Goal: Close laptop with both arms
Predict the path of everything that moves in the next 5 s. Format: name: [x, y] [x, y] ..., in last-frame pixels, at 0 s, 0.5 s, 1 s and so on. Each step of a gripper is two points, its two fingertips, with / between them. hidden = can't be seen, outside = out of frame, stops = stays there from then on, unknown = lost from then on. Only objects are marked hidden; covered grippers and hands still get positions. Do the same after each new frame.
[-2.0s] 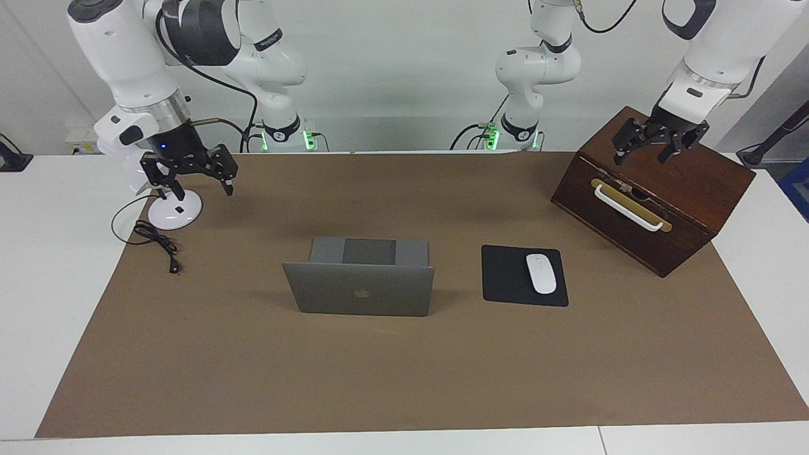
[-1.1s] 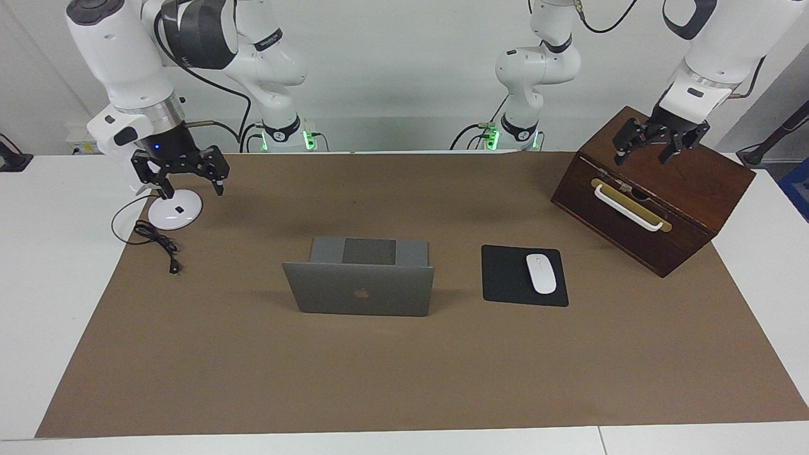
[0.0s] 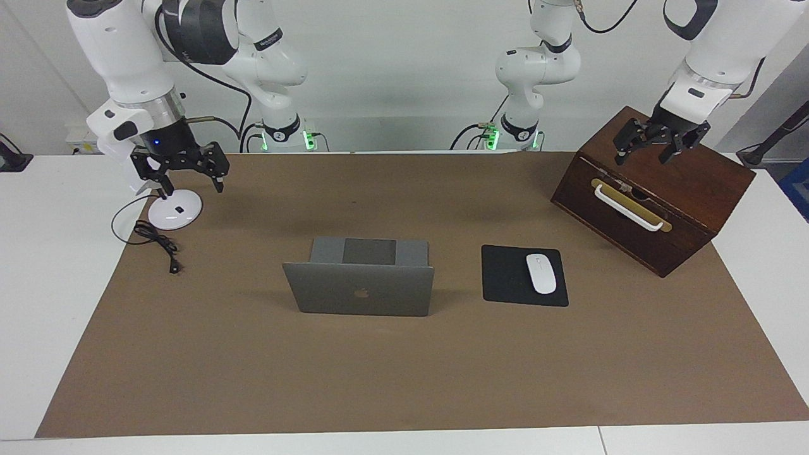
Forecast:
robot's left gripper: [621, 161]/[662, 159] [624, 164]/[664, 162] [628, 167]/[655, 166] [641, 170]/[641, 170] [621, 191]/[621, 191] [579, 203]/[580, 203] [531, 210]/[531, 210] [482, 212]/[482, 212] [439, 227]/[440, 227] [429, 232]/[429, 232] [423, 243]/[423, 243]
robot's right gripper: [173, 193]/[219, 190] [174, 210]/[199, 209] [165, 247]/[165, 247] [203, 306]/[203, 306] [293, 302]/[293, 302] [327, 292]/[327, 292] [341, 296]/[342, 296] [358, 304]/[359, 304] stops

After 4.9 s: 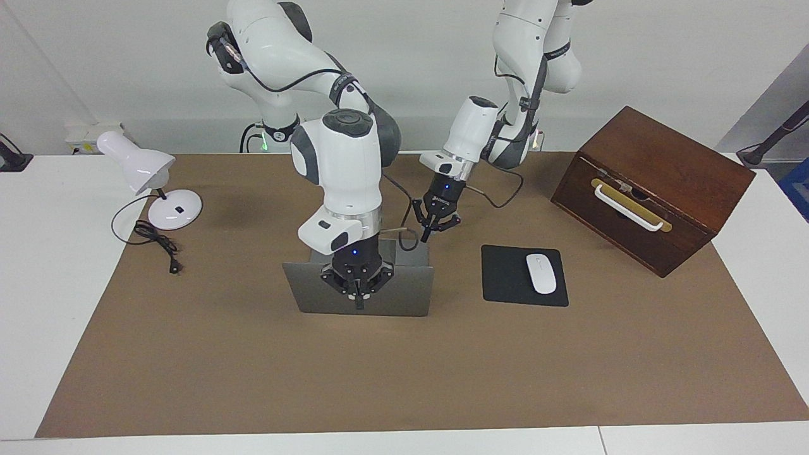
robot's left gripper: [424, 242]/[424, 242] [415, 251]/[415, 252] [415, 255]/[415, 255] stops
robot's right gripper: [358, 308]/[358, 307] [357, 308]/[357, 308] [352, 310]/[353, 310] [354, 302]/[355, 302] [357, 271]/[358, 271] [353, 272]/[354, 272] [354, 273]/[354, 273] [356, 279]/[356, 279] stops

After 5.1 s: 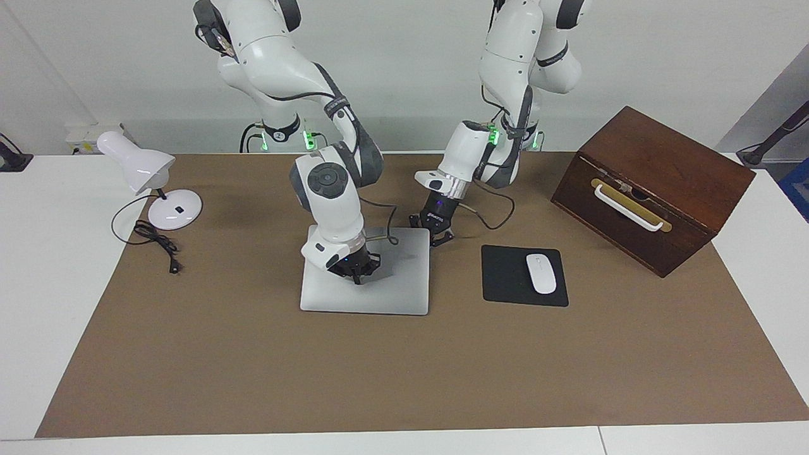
robot's left gripper: [419, 257]/[420, 257] [419, 257]/[420, 257] [419, 257]/[420, 257] [420, 257]/[420, 257] [426, 260]/[426, 260] [426, 260]/[426, 260] [429, 260]/[429, 260] [436, 249]/[436, 250] [441, 233]/[441, 233] [458, 216]/[458, 216] [491, 201]/[491, 201]
robot's right gripper: [357, 282]/[357, 282] [357, 282]/[357, 282] [352, 281]/[352, 281] [339, 272]/[340, 272] [303, 270]/[304, 270] [237, 260]/[237, 260] [241, 258]/[241, 258] [240, 257]/[241, 257] [189, 252]/[213, 250] [152, 204]/[200, 204] [164, 182]/[209, 183]

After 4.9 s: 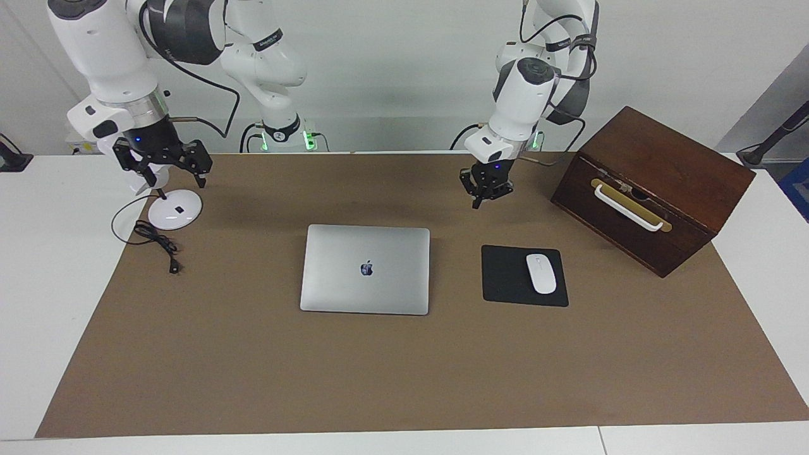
robot's left gripper: [482, 204]/[482, 204] [521, 191]/[521, 191] [550, 176]/[573, 179] [586, 162]/[626, 164] [635, 157]/[675, 156] [638, 160]/[679, 158] [634, 171]/[674, 169] [620, 171]/[659, 170] [613, 170]/[653, 169] stops
robot's right gripper: [158, 182]/[203, 184] [205, 185]/[249, 181] [204, 181]/[249, 177] [190, 155]/[238, 152] [187, 158]/[234, 156] [187, 158]/[235, 156] [190, 159]/[237, 156] [190, 159]/[237, 156] [190, 161]/[237, 158] [186, 161]/[233, 158] [182, 160]/[230, 157]

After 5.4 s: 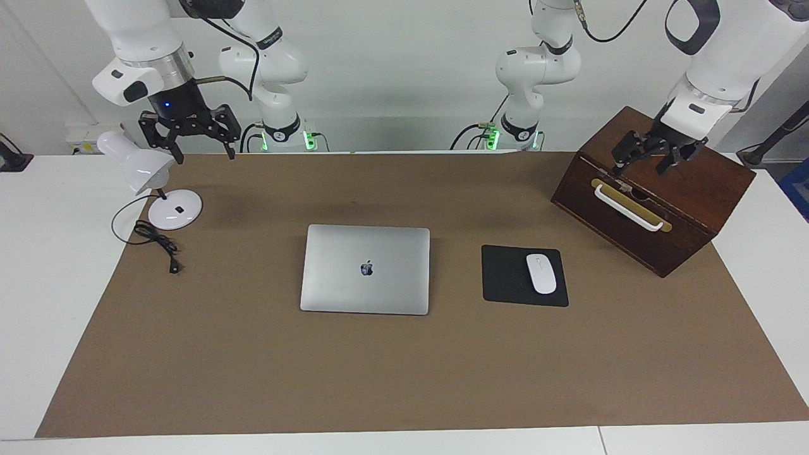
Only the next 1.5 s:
robot's right gripper: [183, 161]/[230, 157] [167, 162]/[215, 158] stops

